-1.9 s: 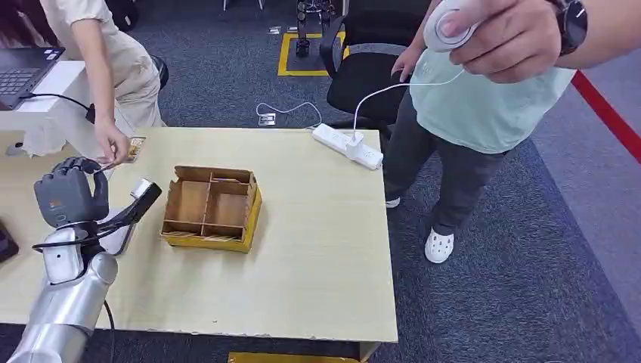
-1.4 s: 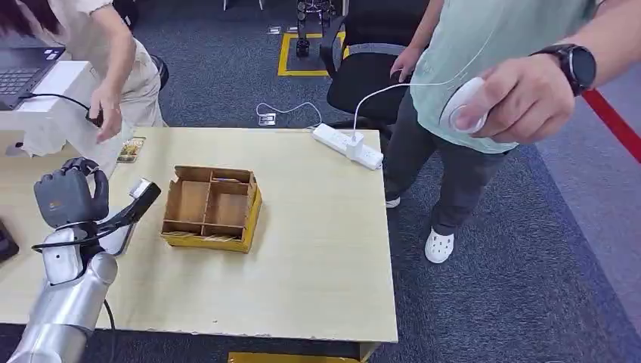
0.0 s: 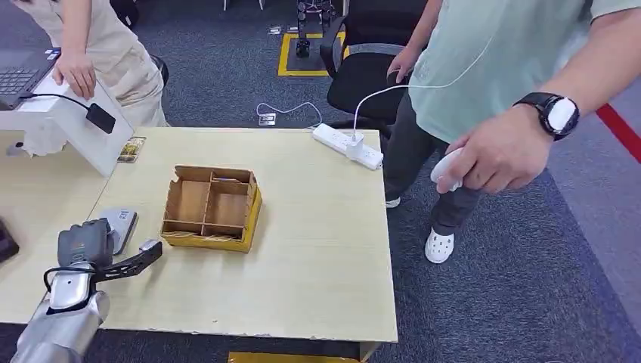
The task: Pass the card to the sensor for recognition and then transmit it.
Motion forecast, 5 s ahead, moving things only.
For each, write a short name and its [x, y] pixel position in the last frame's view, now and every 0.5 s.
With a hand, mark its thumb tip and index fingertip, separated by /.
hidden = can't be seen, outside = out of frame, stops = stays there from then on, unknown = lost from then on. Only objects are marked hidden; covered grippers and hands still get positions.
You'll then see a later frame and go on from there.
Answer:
white card: hidden hidden [72, 180] [56, 161] [54, 143] [57, 103] [67, 73] [61, 75] stops
white handheld controller: [452, 169] [467, 103] [482, 37] hidden hidden [473, 24] [545, 30] hidden hidden hidden hidden
robot hand: [110, 231]/[103, 222] [98, 207]/[92, 199] [87, 184]/[80, 177] [61, 164]/[54, 158] [56, 148]/[47, 141] [79, 150]/[22, 118] [66, 167]/[2, 135] [83, 212]/[39, 156] [106, 235]/[94, 166] [135, 250]/[149, 186] [159, 258]/[182, 199]
left person's hand: [57, 82]/[80, 96] [62, 79]/[79, 94] [67, 77]/[78, 91] [57, 100]/[61, 115] [47, 120]/[57, 132] [62, 89]/[70, 102] [66, 60]/[75, 66] [53, 69]/[64, 69] [43, 79]/[64, 88] [48, 84]/[67, 96] [50, 83]/[66, 96]
right person's hand with wristwatch: [443, 180]/[439, 191] [465, 105]/[451, 133] [486, 30]/[462, 75] [431, 5]/[419, 24] [402, 0]/[395, 6] [454, 17]/[440, 48] [529, 35]/[518, 69] outside outside outside [467, 12]/[488, 21]

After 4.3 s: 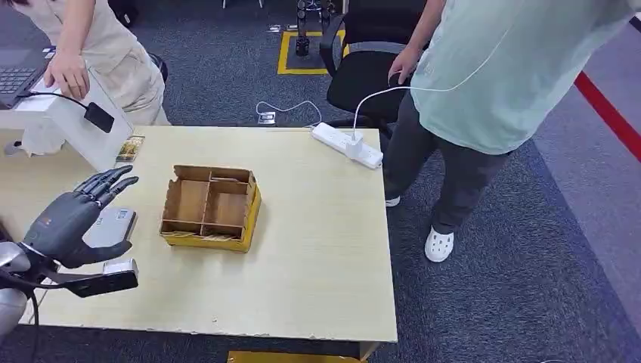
yellow card: [180, 237] [180, 237] [180, 237] [180, 237] [180, 237] [180, 237] [180, 237] [180, 236] [180, 236] [177, 231] [151, 203]
white handheld controller: hidden hidden [464, 22] [463, 40] [467, 43] [470, 47] [470, 55] [476, 47] [483, 35] [488, 26] hidden
robot hand: [129, 245]/[137, 178] [144, 259]/[167, 197] [181, 256]/[203, 204] [195, 260]/[210, 209] [190, 259]/[200, 206] [185, 258]/[192, 204] [183, 256]/[188, 202] [181, 250]/[183, 208] [179, 244]/[179, 218] [174, 234]/[173, 222] [152, 206]/[149, 195]
left person's hand: [47, 84]/[67, 96] [50, 83]/[66, 96] [51, 82]/[66, 95] [51, 82]/[66, 95] [51, 82]/[66, 95] [51, 82]/[66, 95] [51, 82]/[66, 95] [51, 82]/[66, 95] [50, 82]/[66, 95] [49, 80]/[66, 95] [54, 73]/[69, 91]
right person's hand with wristwatch: outside [479, 0]/[498, 9] [449, 29]/[474, 39] [449, 51]/[475, 60] [453, 55]/[479, 63] [456, 60]/[482, 68] [458, 68]/[484, 77] [464, 60]/[489, 71] [471, 48]/[494, 61] [476, 38]/[498, 53] outside

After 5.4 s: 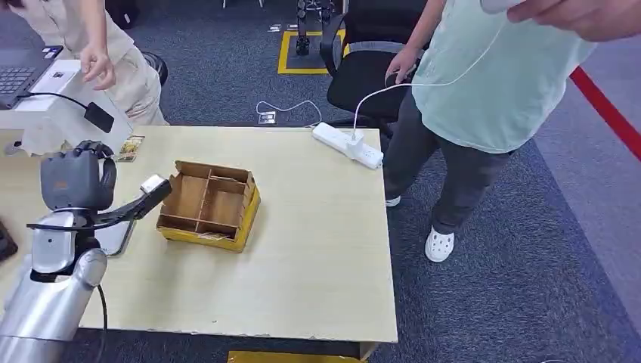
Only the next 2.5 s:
yellow card: [108, 157] [87, 139] [87, 133] [117, 125] [163, 113] [174, 107]
white handheld controller: [504, 2] [475, 6] [507, 21] [549, 35] hidden hidden
robot hand: [109, 161]/[106, 151] [87, 144]/[82, 133] [86, 139]/[80, 127] [84, 150]/[62, 121] [75, 168]/[30, 113] outside
left person's hand: [84, 70]/[85, 80] [83, 95]/[86, 107] [85, 111]/[91, 125] [114, 111]/[121, 120] [163, 100]/[171, 106] [178, 93]/[183, 102]
right person's hand with wristwatch: [516, 0]/[509, 15] [476, 0]/[478, 26] [515, 19]/[504, 51] [567, 37]/[540, 73] outside outside

